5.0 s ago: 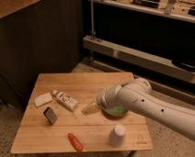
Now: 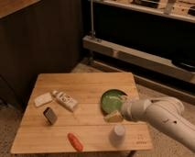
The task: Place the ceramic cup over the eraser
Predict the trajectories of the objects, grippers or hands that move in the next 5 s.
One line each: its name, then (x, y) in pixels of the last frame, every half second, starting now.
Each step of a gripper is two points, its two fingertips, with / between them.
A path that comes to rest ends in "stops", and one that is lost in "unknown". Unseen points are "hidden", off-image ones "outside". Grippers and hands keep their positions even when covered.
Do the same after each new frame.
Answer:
robot's right gripper: (120, 100)/(106, 119) (120, 102)/(106, 122) (120, 105)/(106, 125) (119, 108)/(105, 128) (118, 109)/(104, 129) (118, 108)/(104, 129) (117, 108)/(103, 129) (116, 108)/(103, 129) (115, 108)/(102, 129) (122, 109)/(110, 129) (131, 109)/(119, 129)

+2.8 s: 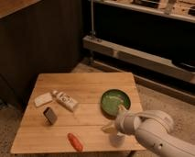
robot's right gripper: (118, 108)/(104, 129) (117, 108)/(103, 129) (116, 108)/(102, 130) (120, 109)/(108, 129) (127, 109)/(115, 129) (136, 110)/(124, 131) (137, 114)/(126, 137) (135, 119)/(125, 142) (131, 121)/(121, 143) (127, 122)/(117, 143) (125, 122)/(115, 143)

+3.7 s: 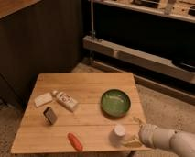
robot's right gripper: (133, 120)/(123, 143) (129, 121)/(120, 143) (126, 122)/(117, 143) (124, 122)/(114, 142) (122, 122)/(112, 142) (122, 122)/(112, 142) (121, 121)/(111, 142) (120, 121)/(111, 141) (120, 121)/(110, 141) stops

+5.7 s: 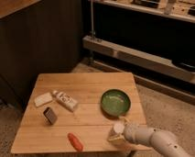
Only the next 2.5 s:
white ceramic cup: (117, 133) (116, 131) (116, 131) (116, 130) (111, 129) (106, 122)
robot's right gripper: (119, 119)/(109, 139) (116, 123)/(110, 135) (115, 128)/(114, 130) (115, 128)/(114, 129) (110, 129)/(110, 131) (104, 121)/(104, 123)

